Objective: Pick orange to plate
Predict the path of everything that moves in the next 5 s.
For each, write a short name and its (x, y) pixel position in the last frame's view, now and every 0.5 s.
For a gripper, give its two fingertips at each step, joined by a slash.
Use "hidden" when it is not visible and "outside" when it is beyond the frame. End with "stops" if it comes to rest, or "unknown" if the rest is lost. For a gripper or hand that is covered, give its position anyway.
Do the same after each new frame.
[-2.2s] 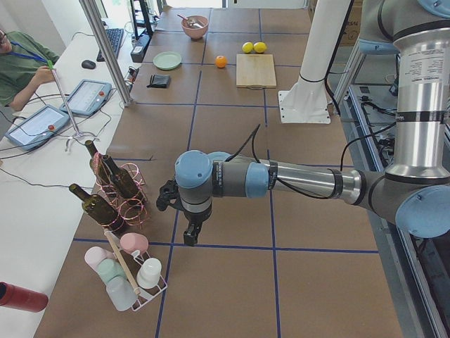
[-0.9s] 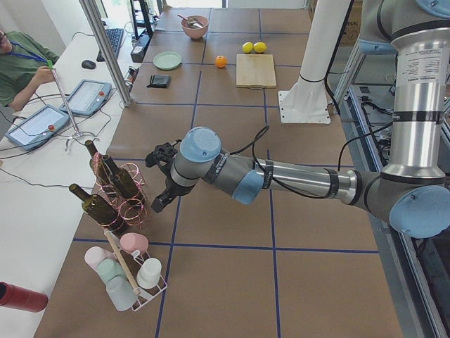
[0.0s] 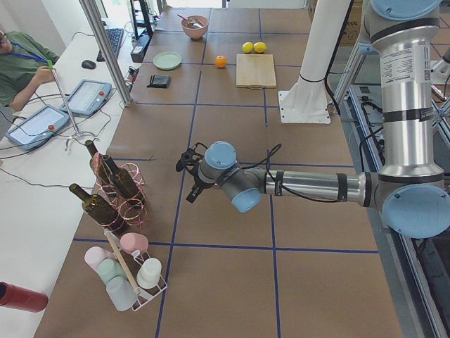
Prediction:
light blue plate: (218, 168) (218, 168) (218, 168) (218, 166) (214, 153) (214, 135) (215, 114) (217, 102) stops
left gripper: (189, 202)/(191, 199) (198, 197)/(199, 194) (207, 193)/(207, 189) (214, 187)/(214, 183) (212, 174)/(212, 170) (212, 154)/(212, 151) (214, 131)/(214, 128) (215, 117)/(215, 113) (212, 118)/(212, 114) (195, 123)/(196, 119) (175, 151)/(177, 148)

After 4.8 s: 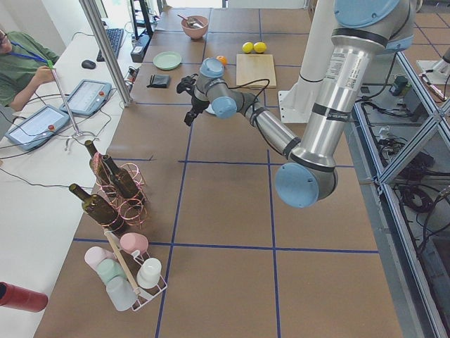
orange: (221, 61) (221, 61) (221, 61) (221, 61) (221, 61) (221, 61) (221, 61) (221, 61) (221, 61) (218, 74) (216, 87)
left gripper: (187, 125)/(188, 122) (162, 179)/(164, 176) (178, 236)/(180, 232) (194, 259)/(195, 255) (193, 257)/(194, 253) (192, 256)/(193, 252) stops
right gripper: outside outside outside (217, 19)/(218, 16) (217, 43)/(218, 40) (218, 57)/(220, 53) (220, 61)/(221, 56) (221, 63)/(221, 58) (223, 65)/(222, 59) (220, 78)/(220, 71) (216, 91)/(217, 84)

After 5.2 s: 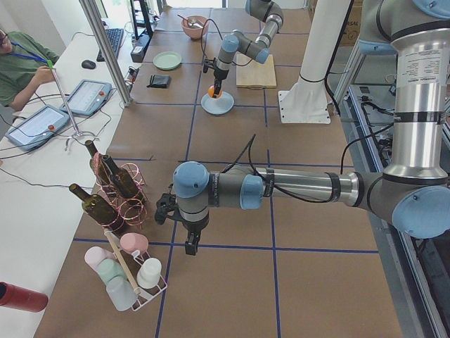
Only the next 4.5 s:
left gripper: (190, 254)/(192, 250) (191, 254)/(192, 250) (191, 254)/(193, 250) (192, 254)/(193, 250) (192, 250)/(193, 246) (192, 248)/(194, 244) (194, 246)/(195, 242) (199, 246)/(200, 242) (202, 246)/(203, 242) (203, 247)/(204, 243)
right gripper: (215, 96)/(216, 89) (213, 90)/(214, 84) (210, 84)/(211, 79) (207, 74)/(209, 69) (202, 32)/(203, 28) outside outside outside outside outside

